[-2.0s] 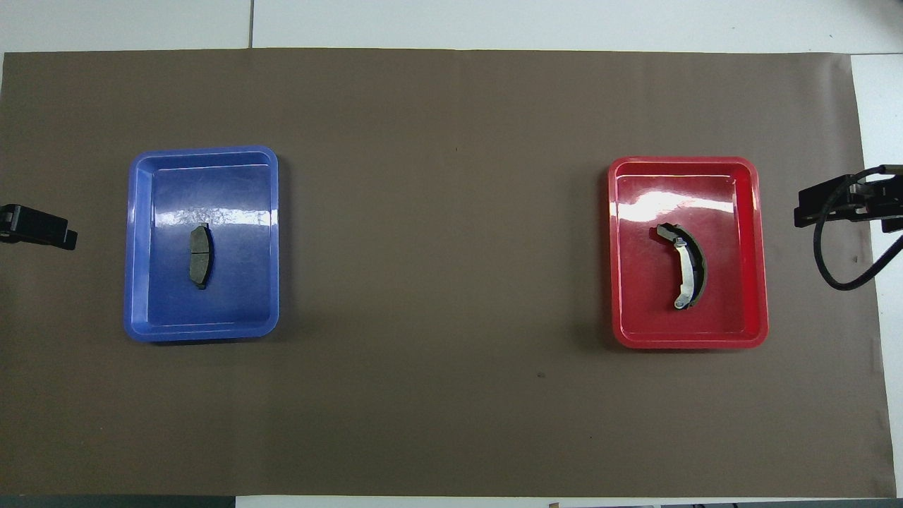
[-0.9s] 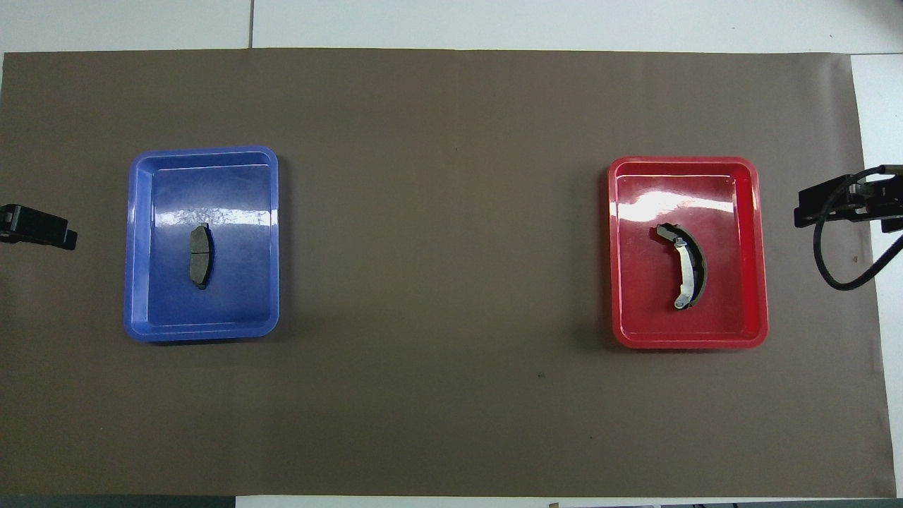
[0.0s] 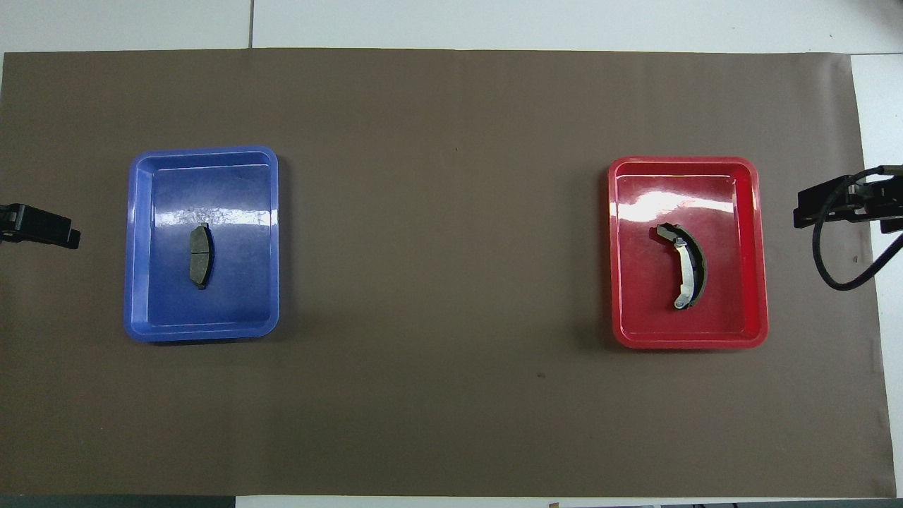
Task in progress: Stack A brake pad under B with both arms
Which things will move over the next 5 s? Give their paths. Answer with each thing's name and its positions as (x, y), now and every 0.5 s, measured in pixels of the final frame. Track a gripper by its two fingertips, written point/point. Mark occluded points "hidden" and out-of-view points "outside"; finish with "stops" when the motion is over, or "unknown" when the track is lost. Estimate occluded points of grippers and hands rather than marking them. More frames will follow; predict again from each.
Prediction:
small dark grey brake pad: (200, 255) (200, 255) (200, 255) (200, 255) (200, 256) (210, 253) (286, 244) (382, 251) (435, 254) stops
curved black and silver brake shoe: (684, 265) (684, 265) (684, 265) (684, 265) (684, 265) (684, 265) (683, 265) (683, 262) (688, 254) (677, 244) (594, 241)
robot's left gripper: (65, 235)/outside (151, 235)/(90, 229) (198, 259)/(147, 254) (214, 256)/(167, 251) (210, 254)/(180, 252) (206, 249)/(184, 249) (304, 240)/(282, 241) (404, 241)/(383, 243) (444, 251)/(423, 252) (436, 230)/(387, 235) (307, 208)/(250, 212)
robot's right gripper: (885, 222)/(803, 217) (880, 224)/(799, 219) (806, 235)/(739, 232) (737, 242)/(683, 247) (717, 261)/(668, 268) (710, 262)/(663, 269) (706, 260)/(663, 266) (696, 254)/(674, 257) (707, 248)/(684, 250) (694, 237)/(669, 239) (592, 237)/(567, 239)

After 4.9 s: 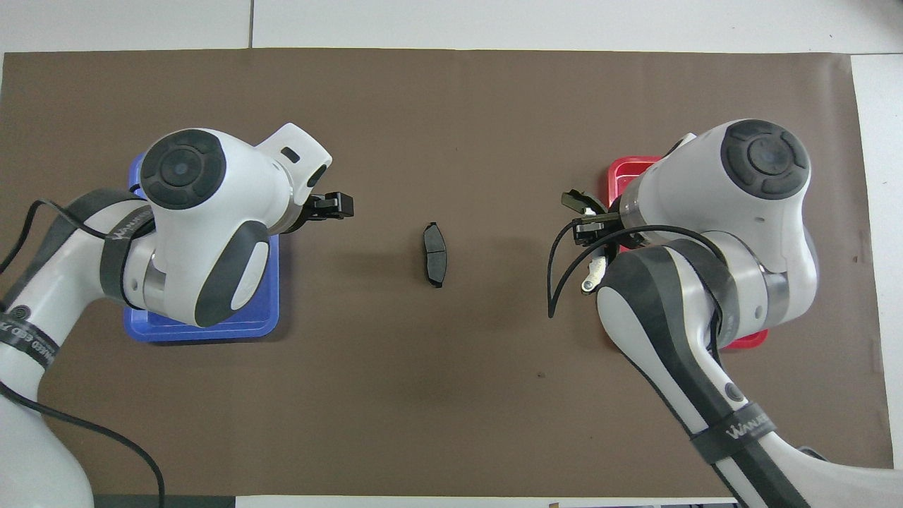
curved black and silver brake shoe: (594, 241) hidden hidden hidden hidden hidden (437, 254) stops
robot's left gripper: (331, 208)/(275, 213) (188, 215)/(124, 216) (100, 232)/(27, 230) (59, 235)/outside stops
robot's right gripper: (612, 236)/(586, 238) (520, 233)/(495, 235) (461, 236)/(438, 238) (457, 246)/(435, 248) (457, 246)/(435, 248) (458, 246)/(434, 248) (480, 236)/(429, 238) (605, 185)/(546, 173) (750, 186)/(681, 171) (881, 230)/(799, 219) (887, 229)/(805, 217)

